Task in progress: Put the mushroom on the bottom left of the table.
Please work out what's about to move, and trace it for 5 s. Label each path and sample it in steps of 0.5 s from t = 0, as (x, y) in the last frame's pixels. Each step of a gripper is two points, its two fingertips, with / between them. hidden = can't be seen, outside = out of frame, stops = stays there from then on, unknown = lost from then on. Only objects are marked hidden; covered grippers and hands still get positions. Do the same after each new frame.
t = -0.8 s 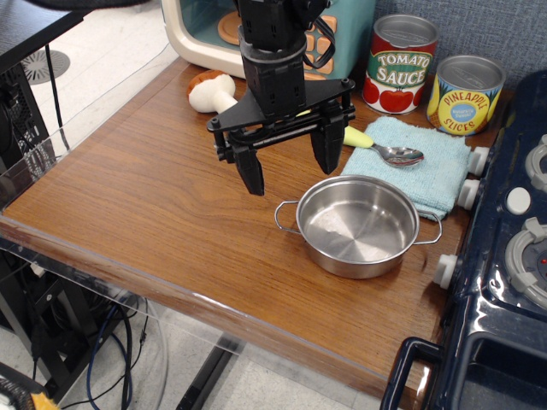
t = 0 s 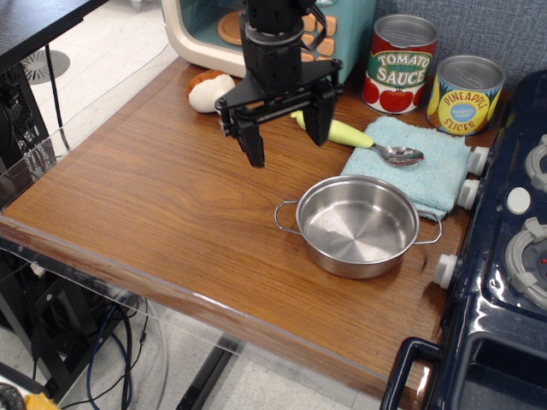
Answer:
white and brown plush mushroom: (217, 99) (217, 99) (217, 99) (219, 99) (221, 99) (195, 70) (147, 60) (90, 135) (97, 176) (100, 193) (100, 193)
black robot gripper: (258, 166)/(320, 144) (246, 137)/(298, 116) (232, 121)/(276, 100) (232, 131)/(265, 116) (240, 132)/(258, 125) (216, 103)/(235, 94) (168, 96)/(189, 84) (109, 173)/(132, 161) (113, 218)/(141, 203) (100, 232)/(151, 206) (85, 205)/(147, 176)

